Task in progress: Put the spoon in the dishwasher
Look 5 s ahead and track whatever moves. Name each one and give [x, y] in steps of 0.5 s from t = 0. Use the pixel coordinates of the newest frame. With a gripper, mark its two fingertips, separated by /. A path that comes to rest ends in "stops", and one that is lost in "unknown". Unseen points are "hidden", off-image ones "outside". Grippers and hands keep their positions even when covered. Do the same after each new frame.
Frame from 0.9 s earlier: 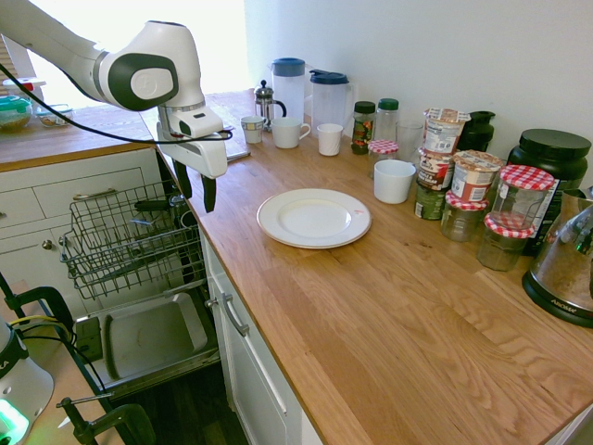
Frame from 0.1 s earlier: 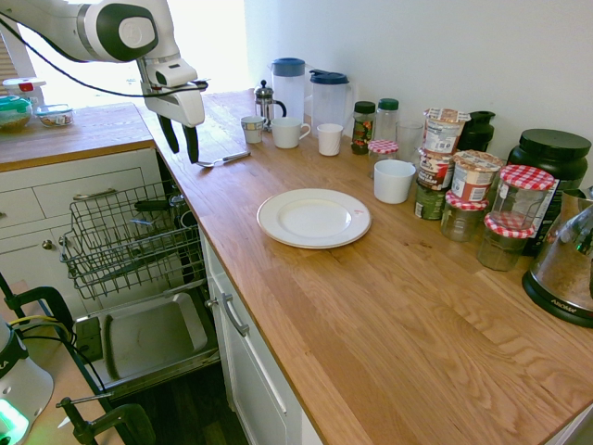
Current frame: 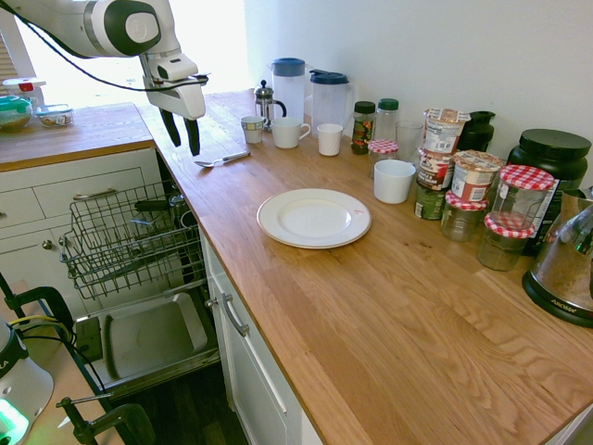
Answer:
metal spoon: [222, 159] [222, 159] [222, 159] [222, 159] [222, 159] [222, 159] [223, 160] [226, 161] [207, 146] [162, 140] [131, 153]
gripper: [267, 149]/[243, 133] [275, 126]/[252, 114] [276, 137]/[256, 125] [280, 152]/[262, 140] [280, 153]/[263, 141] [281, 153]/[267, 143] [278, 152]/[272, 147] [278, 151]/[278, 150] [271, 132]/[270, 132] [215, 120]/[215, 120] [177, 135]/[177, 134]

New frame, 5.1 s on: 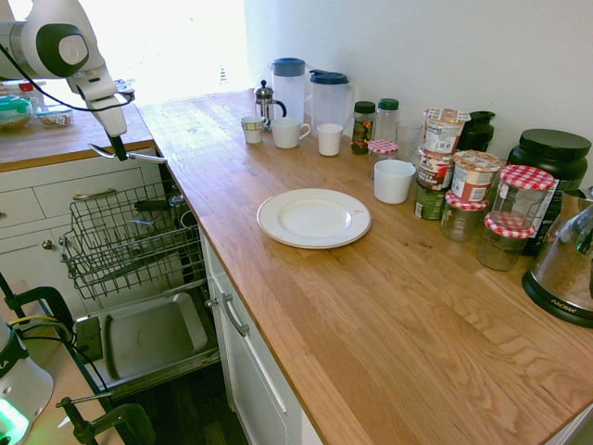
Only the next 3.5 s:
metal spoon: [127, 155] [117, 184] [119, 208] [123, 228] [124, 244] [126, 255] stops
gripper: [174, 136]/[173, 135] [148, 163]/[147, 162] [153, 194]/[152, 193] [153, 216]/[153, 215] [154, 233]/[154, 233] [154, 244]/[154, 244] [156, 244]/[156, 243] [154, 247]/[152, 237]

